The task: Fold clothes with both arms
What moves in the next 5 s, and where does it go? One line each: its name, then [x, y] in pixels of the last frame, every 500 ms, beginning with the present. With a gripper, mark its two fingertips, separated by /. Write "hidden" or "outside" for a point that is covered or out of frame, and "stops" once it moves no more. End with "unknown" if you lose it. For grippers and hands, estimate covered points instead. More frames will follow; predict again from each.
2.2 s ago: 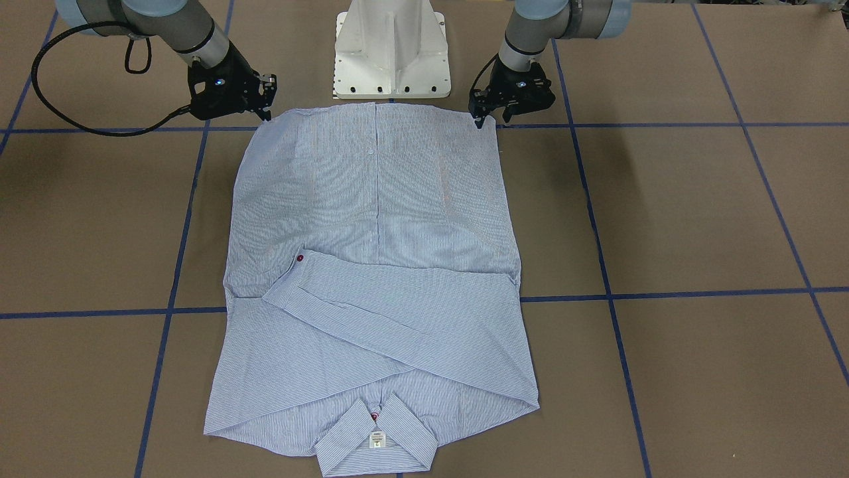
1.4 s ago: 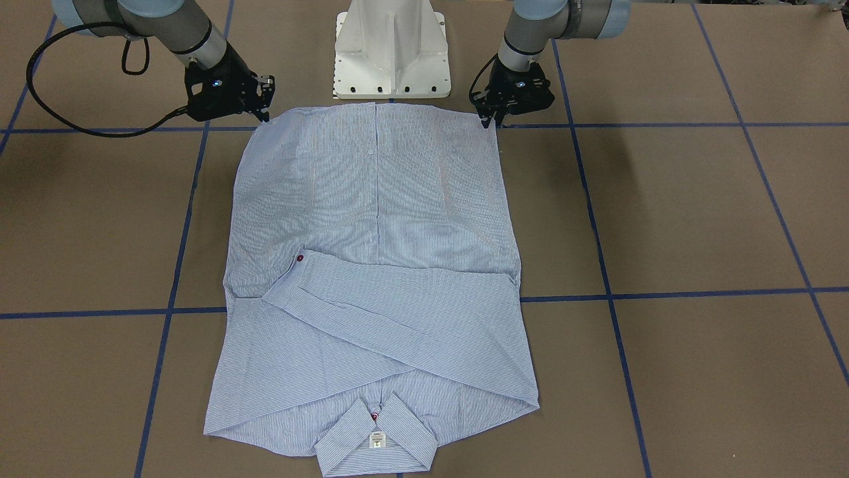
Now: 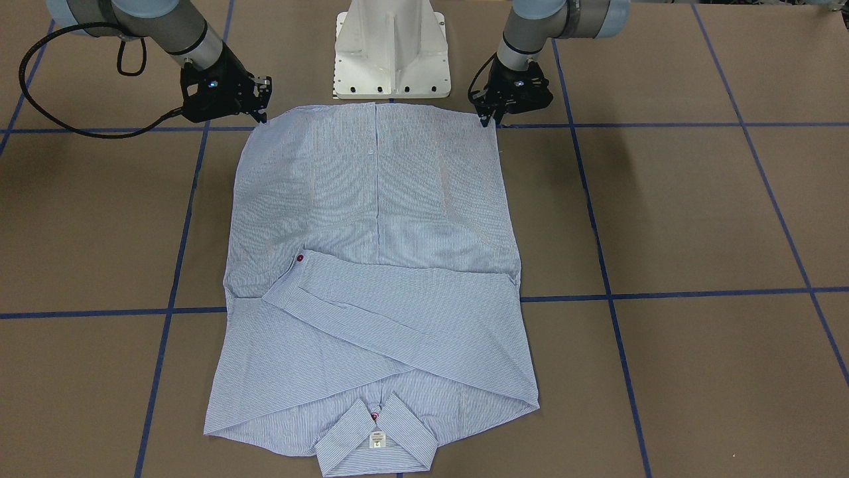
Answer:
robot's left gripper: [494, 124]/[482, 126] [492, 124]/[483, 126] [487, 125]/[487, 125] [482, 115]/[482, 115] [484, 117]/[484, 117] [490, 125]/[489, 125] [491, 126]/[491, 126] [498, 130]/[497, 130] [500, 130]/[500, 130] [498, 124]/[497, 124] [506, 135]/[505, 135]
robot's right gripper: [264, 121]/[264, 121] [264, 122]/[263, 122] [263, 122]/[263, 122] [252, 124]/[251, 124] [238, 127]/[237, 127] [233, 129]/[233, 129] [227, 133]/[227, 133] [222, 134]/[221, 134] [215, 136]/[214, 136] [211, 137]/[210, 137] [200, 154]/[200, 154]

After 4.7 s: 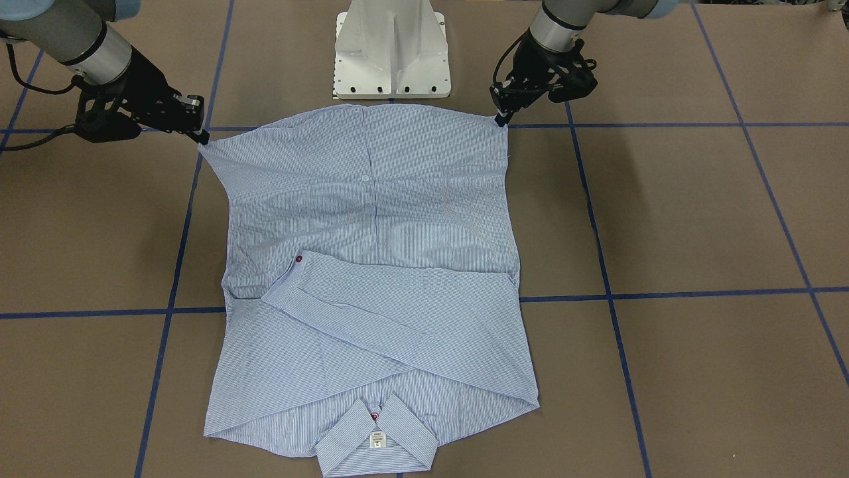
light blue striped shirt: [371, 283] [371, 302] [370, 321] [370, 334] [371, 339] [371, 345] [371, 349] stops
robot's left gripper: [498, 125]/[498, 125] [513, 145]/[512, 145] [508, 184]/[507, 184] [537, 221]/[536, 221] [540, 265]/[539, 266] [538, 298]/[538, 298] [549, 322]/[549, 323] [555, 338]/[554, 338] [556, 358]/[555, 358] [555, 373]/[555, 373] [552, 375]/[551, 376]
robot's right gripper: [208, 140]/[208, 140] [198, 168]/[197, 168] [195, 200]/[195, 200] [180, 236]/[179, 236] [170, 283]/[170, 283] [188, 321]/[188, 321] [190, 342]/[190, 342] [188, 359]/[187, 359] [184, 377]/[183, 377] [181, 382]/[180, 382] [179, 385]/[178, 384]

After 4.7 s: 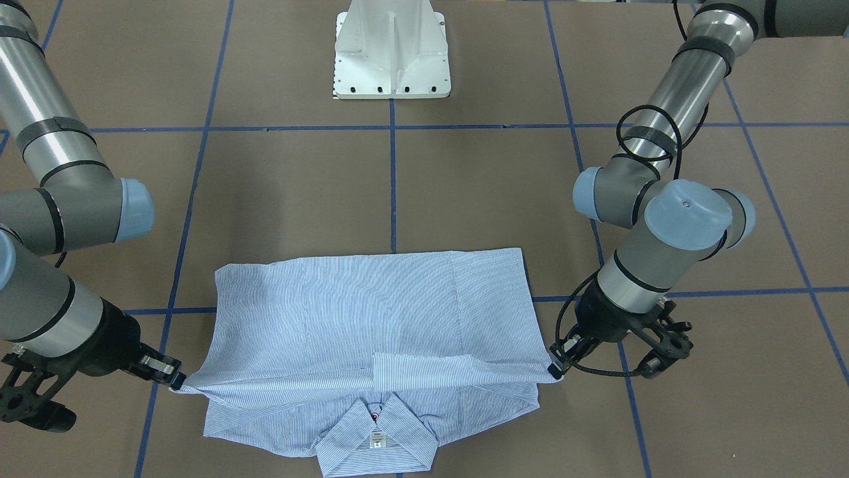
light blue striped shirt: [371, 355] [371, 355] [371, 355] [371, 355] [371, 355] [371, 354] [369, 353] [351, 334] [315, 286] [297, 235] [286, 199]
robot's left gripper: [554, 375]/[553, 375] [550, 375]/[550, 376] [551, 372]/[545, 376] [562, 366]/[540, 377] [559, 363]/[536, 374] [560, 362]/[536, 372] [561, 362]/[537, 372] [564, 356]/[543, 364] [566, 348]/[545, 356] [564, 342]/[543, 350] [564, 330]/[544, 336]
robot's right gripper: [180, 383]/[179, 383] [181, 385]/[180, 385] [201, 388]/[176, 380] [214, 366]/[167, 355] [228, 296]/[185, 290] [248, 278]/[206, 273] [244, 276]/[219, 273] [221, 251]/[220, 251] [211, 171]/[211, 171] [226, 88]/[226, 88] [250, 43]/[250, 43]

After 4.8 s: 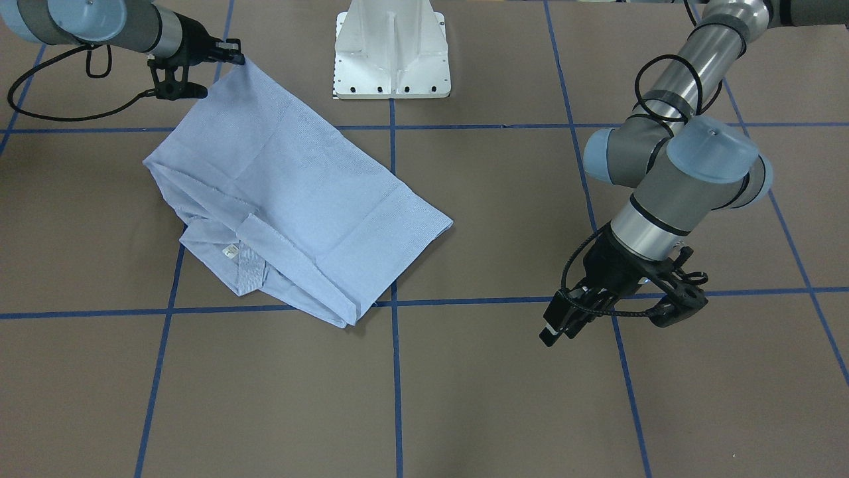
light blue striped shirt: [285, 200] [286, 196] [287, 192] [288, 190] [288, 190] [288, 190] [288, 190] [288, 190] [304, 200] [324, 211] [343, 223]
robot's left gripper: [565, 333]/[544, 339] [546, 305]/[522, 309] [471, 225]/[443, 225] [456, 217]/[426, 219] [452, 218]/[423, 221] [447, 219]/[422, 221] [446, 219]/[423, 221] [445, 218]/[422, 220] [430, 217]/[429, 217] [446, 236]/[446, 237] [475, 310]/[475, 310]
robot's right gripper: [248, 49]/[248, 49] [256, 52]/[242, 52] [257, 89]/[221, 94] [256, 99]/[219, 110] [254, 100]/[218, 111] [251, 101]/[214, 112] [248, 103]/[212, 113] [247, 104]/[211, 114] [245, 104]/[209, 114] [233, 105]/[197, 116] [224, 108]/[189, 119]

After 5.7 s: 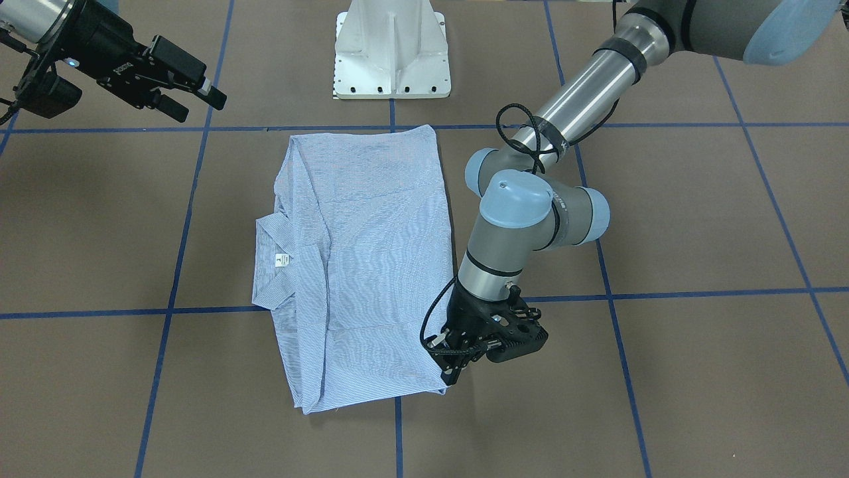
robot's left gripper: [447, 380]/[447, 380] [450, 386]/[434, 390] [479, 364]/[433, 373] [506, 325]/[463, 327] [514, 314]/[472, 314] [511, 312]/[469, 311] [511, 311]/[469, 310] [510, 311]/[468, 310] [509, 310]/[467, 309] stops
robot's right gripper: [224, 105]/[188, 117] [227, 123]/[191, 133] [254, 163]/[216, 168] [305, 188]/[259, 192] [334, 215]/[284, 222] [335, 233]/[288, 241] [329, 240]/[283, 248] [331, 242]/[284, 249] [327, 243]/[281, 250] [319, 248]/[272, 256] [291, 257]/[242, 266]

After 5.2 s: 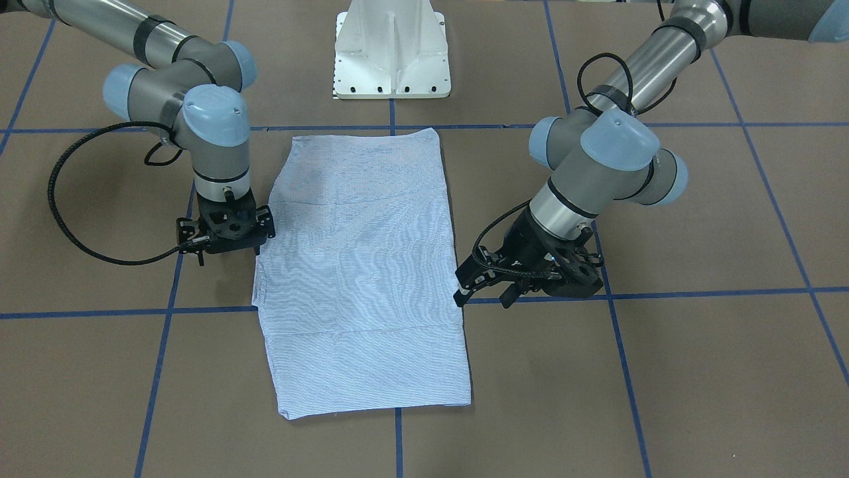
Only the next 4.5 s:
robot's left gripper: [500, 307]/[458, 305] [495, 303]/[452, 300] [487, 283]/[444, 279] [465, 205]/[427, 202] [452, 162]/[416, 165] [451, 150]/[417, 156] [446, 144]/[414, 149] [440, 140]/[411, 144] [426, 143]/[418, 144] [423, 142]/[423, 142]
robot's right gripper: [261, 255]/[211, 265] [250, 244]/[199, 255] [270, 204]/[219, 218] [281, 175]/[231, 183] [296, 157]/[247, 166] [299, 150]/[250, 160] [299, 149]/[251, 160] stops

